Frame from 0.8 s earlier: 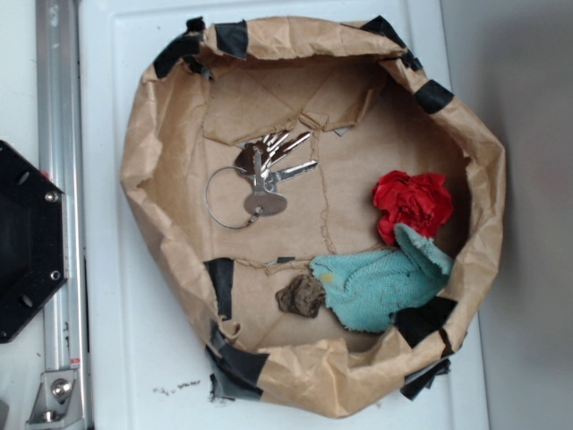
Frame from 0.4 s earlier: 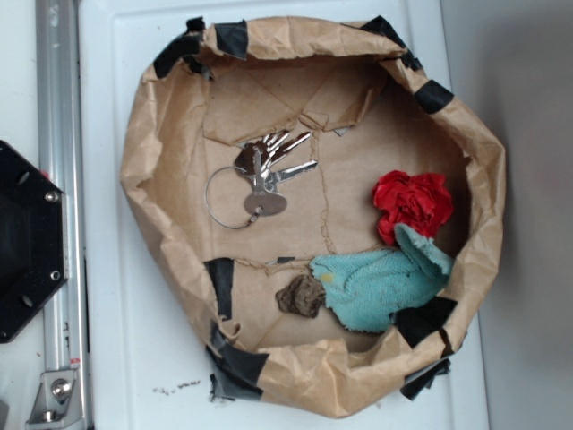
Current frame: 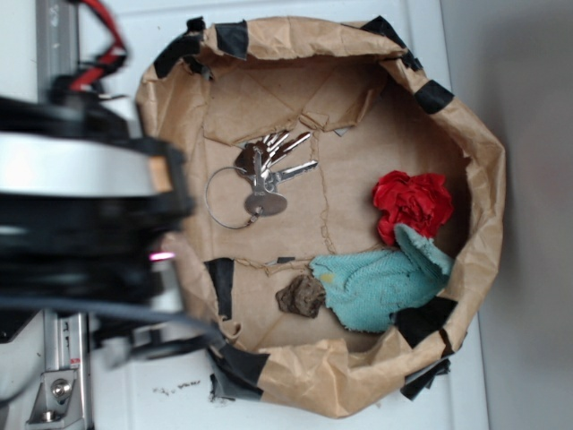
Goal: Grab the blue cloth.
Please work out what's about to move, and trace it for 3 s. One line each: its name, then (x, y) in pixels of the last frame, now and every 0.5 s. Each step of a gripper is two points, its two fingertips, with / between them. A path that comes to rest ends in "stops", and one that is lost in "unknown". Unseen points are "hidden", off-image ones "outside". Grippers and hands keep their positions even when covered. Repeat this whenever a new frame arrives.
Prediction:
blue cloth: (381, 283) (381, 283) (385, 283) (396, 282) (402, 275) (366, 226) (329, 179)
black robot gripper: (148, 202)/(148, 287) (297, 220)/(293, 302) (352, 231)/(350, 309) (384, 254)/(381, 296) (390, 265)/(387, 286) (344, 217)/(343, 233) (297, 167)/(299, 183)

